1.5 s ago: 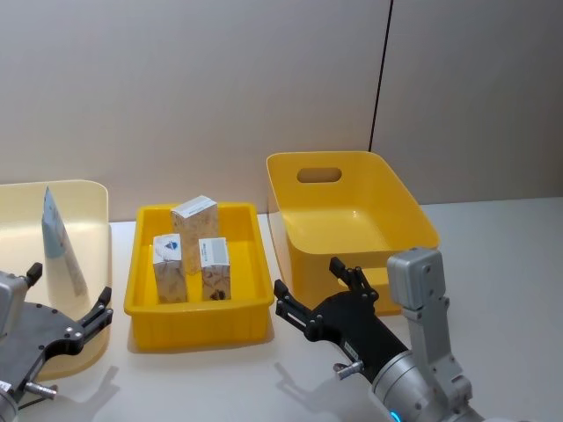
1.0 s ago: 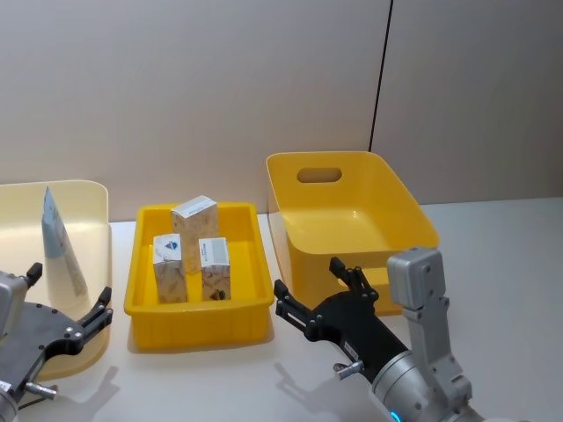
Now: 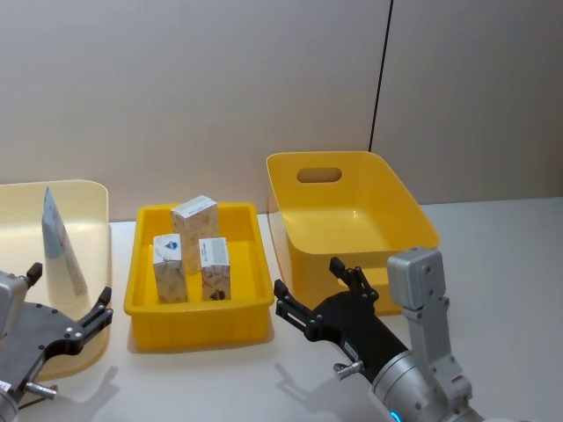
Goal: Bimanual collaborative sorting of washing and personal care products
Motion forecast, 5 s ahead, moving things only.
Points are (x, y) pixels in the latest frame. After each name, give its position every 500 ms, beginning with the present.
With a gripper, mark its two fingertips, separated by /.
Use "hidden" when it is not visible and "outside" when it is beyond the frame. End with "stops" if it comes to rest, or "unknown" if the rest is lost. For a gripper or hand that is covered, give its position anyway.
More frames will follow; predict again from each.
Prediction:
right gripper: (279, 285)/(335, 262) (274, 278)/(330, 255) (268, 271)/(325, 248) (244, 269)/(299, 244) (224, 274)/(278, 250) (211, 271)/(266, 250) (194, 274)/(249, 255) (183, 276)/(238, 257) (179, 275)/(233, 256) (185, 273)/(236, 256) (196, 265)/(233, 253)

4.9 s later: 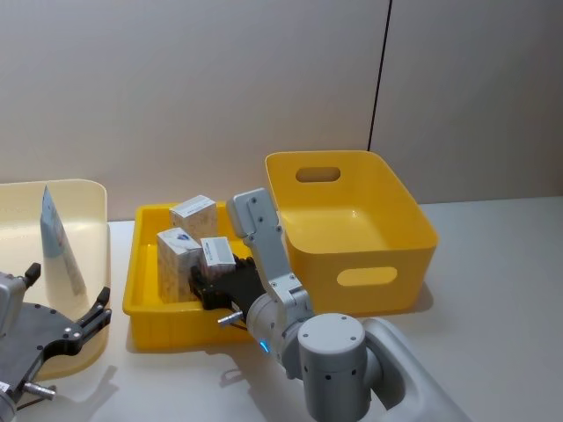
small carton with barcode top: (218, 270) (225, 244) (232, 217) (238, 191) (303, 147) (369, 104) (360, 156) (326, 204) (309, 227) stops
right gripper: (194, 271)/(231, 258) (203, 241)/(240, 230) (211, 212)/(250, 202) (220, 183)/(259, 174) (287, 138)/(326, 132) (354, 92)/(393, 90) (344, 145)/(380, 141) (312, 193)/(346, 187) (284, 207)/(325, 195) (273, 212)/(320, 198) (288, 180)/(339, 167)

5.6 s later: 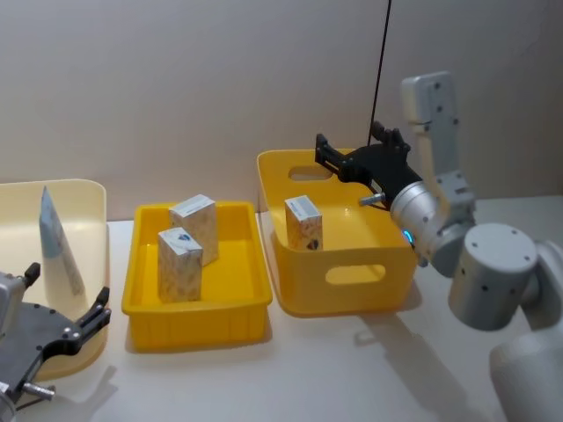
blue and white tube: (63, 258) (63, 258) (63, 258) (63, 258) (63, 258) (65, 258) (68, 257) (74, 254) stops
left gripper: (35, 267)/(105, 292) (13, 249)/(85, 272) (2, 216)/(71, 239) (19, 203)/(87, 223) (38, 201)/(106, 221) (43, 194)/(108, 214) (51, 193)/(104, 209) (65, 198)/(90, 205) (72, 200)/(84, 204) stops
right gripper: (320, 139)/(376, 127) (341, 124)/(400, 112) (352, 116)/(412, 104) (355, 114)/(415, 101) stops

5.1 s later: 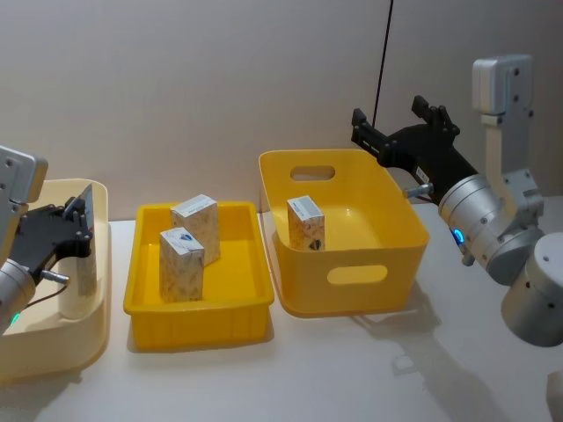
blue and white tube: (77, 253) (77, 252) (64, 234) (52, 176) (49, 106) (89, 78) (140, 61) (196, 59) (255, 79) (286, 109) (280, 125)
left gripper: (74, 200)/(83, 203) (73, 199)/(82, 202) (58, 180)/(66, 182) (46, 123)/(55, 126) (41, 53)/(51, 57) (78, 26)/(87, 31) (124, 11)/(133, 16) (175, 7)/(183, 14) (233, 25)/(241, 34) (271, 53)/(279, 62) (280, 65)/(287, 75)
right gripper: (357, 113)/(418, 100) (357, 113)/(418, 100) (357, 113)/(418, 100) (357, 113)/(418, 100) (357, 113)/(418, 100) (357, 113)/(418, 100) (357, 113)/(418, 100) (347, 112)/(407, 97) (307, 111)/(365, 85) (276, 121)/(330, 83) (278, 142)/(327, 99)

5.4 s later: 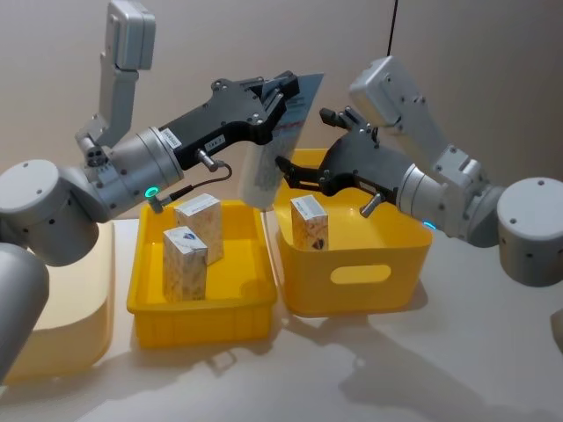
blue and white tube: (275, 140) (272, 139) (270, 139) (268, 140) (266, 143) (264, 146) (262, 147) (261, 147) (261, 147) (278, 136) (339, 111)
left gripper: (288, 76)/(295, 86) (284, 77)/(291, 87) (281, 76)/(288, 86) (277, 76)/(284, 86) (274, 77)/(281, 87) (271, 77)/(278, 87) (271, 77)/(278, 87) (271, 77)/(278, 87) (269, 72)/(289, 90) (263, 67)/(299, 96) (259, 67)/(301, 98)
right gripper: (280, 161)/(324, 113) (272, 160)/(318, 119) (261, 160)/(308, 125) (250, 159)/(298, 129) (239, 154)/(285, 127) (228, 149)/(273, 125) (226, 149)/(269, 126) (227, 148)/(267, 128) (228, 147)/(267, 128) (247, 136)/(285, 119) (310, 106)/(350, 97)

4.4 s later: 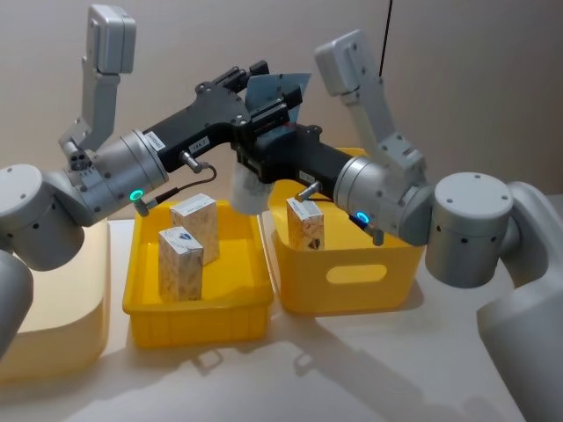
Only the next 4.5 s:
blue and white tube: (266, 142) (327, 116) (376, 120) (376, 159) (354, 189) (349, 211) (348, 221) (361, 207) (379, 218) (396, 228)
right gripper: (235, 142)/(272, 124) (298, 112)/(337, 102) (349, 114)/(389, 108) (353, 153)/(392, 148) (331, 183)/(370, 175) (316, 194)/(367, 177) (313, 196)/(368, 177) (326, 167)/(380, 151) (351, 157)/(404, 141) (375, 146)/(429, 132)

